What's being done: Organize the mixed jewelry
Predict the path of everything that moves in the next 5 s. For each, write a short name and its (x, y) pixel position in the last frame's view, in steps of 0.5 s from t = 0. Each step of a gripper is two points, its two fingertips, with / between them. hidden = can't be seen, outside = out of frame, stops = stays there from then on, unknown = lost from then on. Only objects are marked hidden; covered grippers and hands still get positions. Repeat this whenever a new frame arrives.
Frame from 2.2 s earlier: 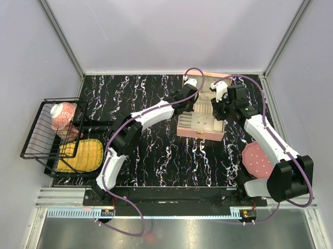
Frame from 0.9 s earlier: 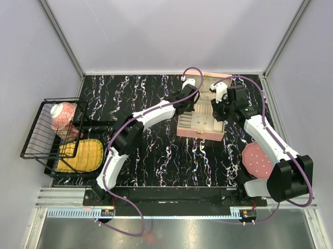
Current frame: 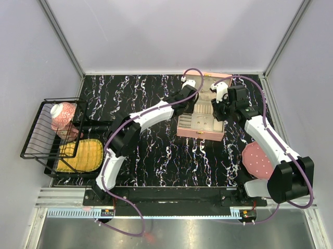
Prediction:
pink jewelry box: (203, 106) (203, 106) (203, 106) (203, 107) (203, 112) (201, 118) stops
robot's left gripper: (184, 107)/(190, 108) (186, 102)/(193, 104) (169, 89)/(182, 98) (178, 76)/(187, 83) (184, 86)/(190, 94) (184, 94)/(192, 104) (192, 115)/(201, 129) (193, 117)/(202, 132) (188, 118)/(198, 133) (148, 75)/(165, 81) (122, 77)/(141, 80)
robot's right gripper: (214, 115)/(217, 113) (215, 114)/(218, 113) (218, 114)/(228, 109) (222, 113)/(234, 109) (223, 113)/(235, 108) (226, 113)/(240, 108) (232, 115)/(246, 110) (235, 118)/(250, 112) (233, 118)/(251, 112) (233, 94)/(253, 90) (233, 84)/(253, 81)

